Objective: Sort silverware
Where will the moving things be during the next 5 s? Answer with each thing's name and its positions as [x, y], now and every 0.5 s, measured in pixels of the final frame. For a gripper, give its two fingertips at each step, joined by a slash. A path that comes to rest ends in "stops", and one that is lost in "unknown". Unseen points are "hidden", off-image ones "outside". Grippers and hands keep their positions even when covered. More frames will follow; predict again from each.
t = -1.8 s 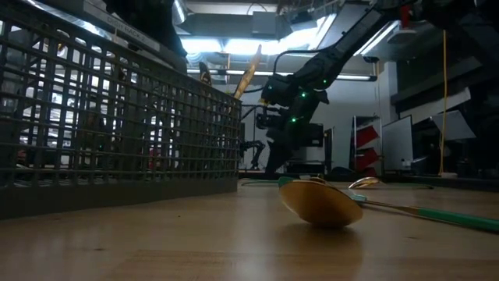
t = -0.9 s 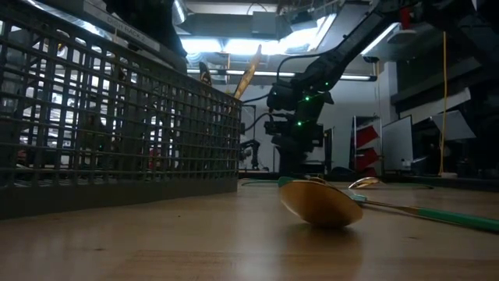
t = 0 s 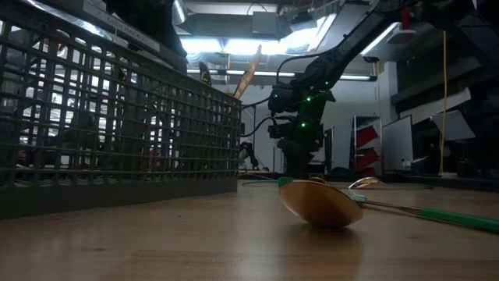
gold fork with green handle: [285, 179] [285, 178] [284, 179] [284, 179] [284, 179] [283, 175] [275, 144] [260, 91] [244, 66] [229, 41] [217, 21]
robot's left gripper: [182, 62]/[187, 57] [182, 62]/[186, 57] [182, 62]/[186, 57] [182, 61]/[186, 57] [182, 61]/[186, 57] [182, 61]/[186, 57] [159, 49]/[163, 43] [140, 63]/[141, 56] [153, 26]/[153, 15] [175, 0]/outside [172, 0]/outside
robot's right gripper: [291, 180]/[294, 179] [309, 183]/[312, 181] [312, 168]/[315, 167] [272, 176]/[274, 176] [277, 180]/[278, 180] [279, 184]/[280, 184] [270, 152]/[270, 152] [255, 82]/[255, 82] [216, 14]/[217, 14] [207, 21]/[207, 21] [211, 21]/[211, 21]

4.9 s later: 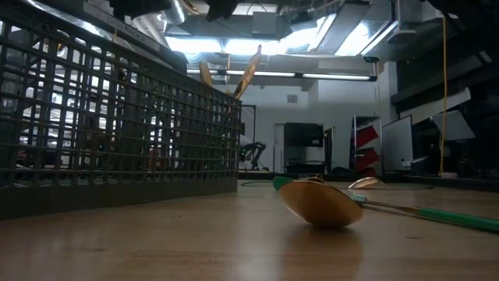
gold fork with green handle: [217, 21] [216, 22] [215, 23] [215, 23] [215, 23] hidden hidden hidden hidden [116, 10] [111, 83]
robot's left gripper: [172, 4]/outside [175, 3]/outside [181, 13]/[186, 5] [184, 11]/[184, 10] [184, 10]/[185, 10] outside outside outside outside outside outside
robot's right gripper: [211, 20]/[212, 20] [209, 20]/[209, 20] [207, 20]/[207, 19] [205, 19]/[206, 19] [205, 20]/[206, 18] outside outside [307, 3]/[307, 5] [315, 32]/[314, 33] [314, 64]/[311, 69] [333, 93]/[332, 98]

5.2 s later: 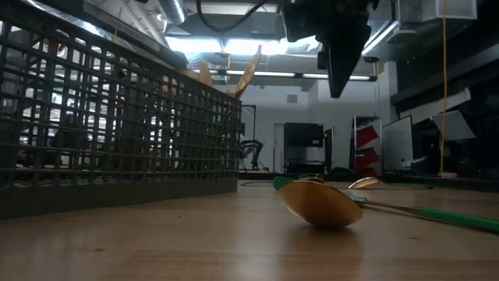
gold fork with green handle: [112, 118] [94, 119] stops
gold knife with green handle: [412, 211] [412, 211] [412, 211] [412, 211] [412, 211] [411, 210] [410, 209] [409, 207] [403, 173] [382, 122] [310, 63]
robot's right gripper: [338, 91]/[337, 96] [342, 80]/[345, 86] [349, 127]/[360, 133] [375, 190]/[386, 190] [380, 198]/[391, 198] [399, 224]/[408, 222] [399, 225]/[403, 224] [391, 204]/[395, 204] [395, 189]/[398, 188] [354, 112]/[357, 114] [284, 24]/[286, 27]

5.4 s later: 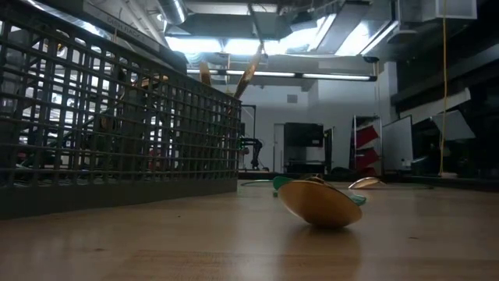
gold knife with green handle: [253, 16] hidden [191, 90] hidden hidden hidden hidden hidden hidden hidden hidden
robot's left gripper: outside outside outside outside outside outside [348, 9]/outside [389, 71]/[406, 50] [381, 117]/[397, 105] [348, 158]/[364, 153] [324, 210]/[339, 211]
robot's right gripper: outside outside/[199, 2] [187, 47]/[188, 47] [215, 6]/[216, 7] [315, 21]/[314, 21] [376, 62]/[375, 62] [411, 56]/[410, 56] [425, 36]/[424, 36] [426, 32]/[424, 33] [429, 49]/[427, 49] [432, 59]/[431, 59]

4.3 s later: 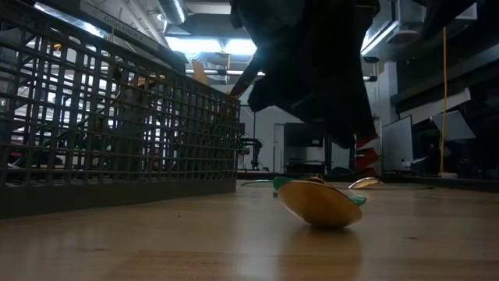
gold spoon with green handle: [322, 203] [323, 203] [325, 203] [344, 155] [370, 91] hidden hidden hidden [253, 9] [263, 7] [282, 1]
robot's left gripper: [353, 137]/[368, 130] [336, 203]/[353, 203] [312, 215]/[322, 216] [332, 193]/[333, 193] [332, 77]/[332, 77] outside outside outside [232, 15]/[232, 15] [240, 15]/[240, 15] [267, 2]/[267, 2]
robot's right gripper: [425, 38]/[424, 39] [433, 59]/[431, 59] [431, 58]/[429, 58] [435, 50]/[434, 50] [443, 39]/[442, 40] [447, 73]/[447, 73] [434, 63]/[434, 64] outside [373, 1]/[365, 8] outside [325, 2]/[306, 27]

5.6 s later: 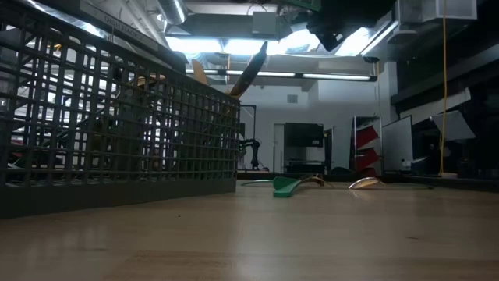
gold spoon with green handle: [279, 0] [275, 2] [259, 9] hidden hidden hidden hidden hidden hidden hidden hidden
robot's left gripper: [268, 1]/[268, 1] [267, 2]/[266, 1] outside outside outside outside outside outside outside outside outside
robot's right gripper: [315, 19]/[312, 24] [308, 27]/[308, 28] [296, 40]/[296, 41] [284, 7]/[284, 7] outside outside outside outside outside outside outside

